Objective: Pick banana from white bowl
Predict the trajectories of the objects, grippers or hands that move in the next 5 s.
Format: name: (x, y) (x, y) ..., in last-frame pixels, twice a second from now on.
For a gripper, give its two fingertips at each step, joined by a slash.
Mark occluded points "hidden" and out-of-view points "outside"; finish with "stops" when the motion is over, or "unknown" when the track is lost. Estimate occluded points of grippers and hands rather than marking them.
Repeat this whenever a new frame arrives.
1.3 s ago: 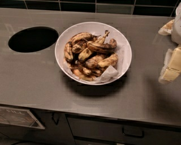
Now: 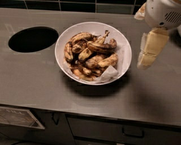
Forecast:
robot gripper: (141, 67)/(137, 18) (137, 65)/(131, 16) (130, 63)/(123, 18) (122, 61)/(114, 21) (116, 61)/(109, 24) (113, 59)/(107, 32) (110, 57)/(106, 37) (108, 55)/(105, 39) (106, 52)/(104, 42) stops

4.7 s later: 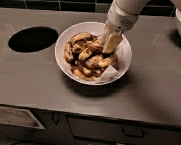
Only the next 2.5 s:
brown-spotted curved banana: (101, 47) (101, 47) (101, 46) (101, 45) (100, 43) (100, 42)
robot gripper: (106, 53)/(103, 42) (105, 53)/(103, 42) (105, 53)/(102, 42) (104, 53)/(102, 42) (104, 52)/(102, 40) (104, 51)/(102, 39)

